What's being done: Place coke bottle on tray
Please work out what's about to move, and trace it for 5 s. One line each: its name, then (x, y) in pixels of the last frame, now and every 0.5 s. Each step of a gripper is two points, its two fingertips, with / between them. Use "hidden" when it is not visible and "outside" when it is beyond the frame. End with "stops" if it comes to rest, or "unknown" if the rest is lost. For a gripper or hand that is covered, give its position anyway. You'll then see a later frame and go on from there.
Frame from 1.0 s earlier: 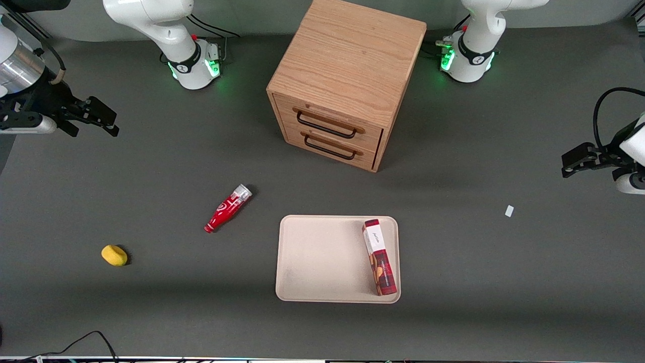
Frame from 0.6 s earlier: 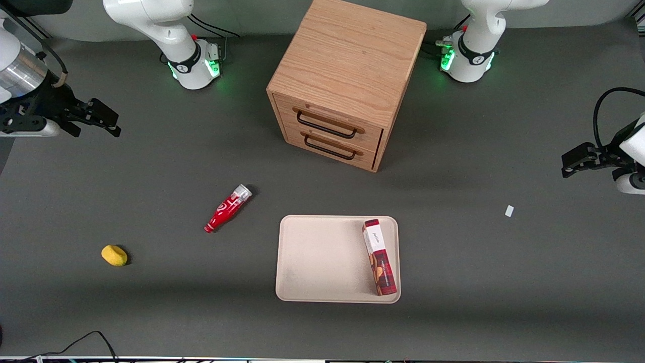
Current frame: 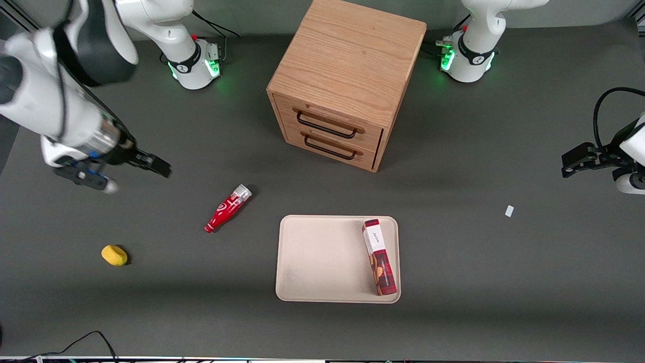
red coke bottle: (229, 208) (229, 208) (229, 208) (225, 211) (221, 214) (219, 217) (245, 233) (271, 249) (291, 261) (293, 264) (298, 265)
gripper: (138, 164)/(168, 174) (197, 182)/(218, 197) (222, 190)/(240, 206) (224, 196)/(239, 209) (227, 202)/(237, 211) (216, 209)/(228, 218) (206, 227)/(223, 233) (255, 252)/(273, 250) (288, 253)/(303, 250) (287, 258)/(302, 256) (282, 264)/(307, 260)

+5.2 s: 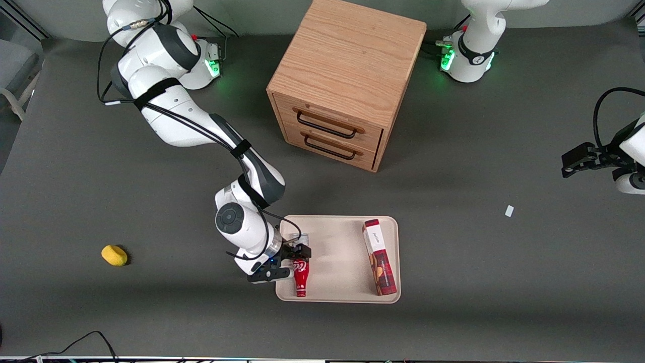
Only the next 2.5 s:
gripper: (281, 264)/(307, 260) (280, 266)/(306, 262) (236, 262)/(266, 260) (144, 223)/(178, 226) (103, 180)/(138, 185) (98, 162)/(132, 168)

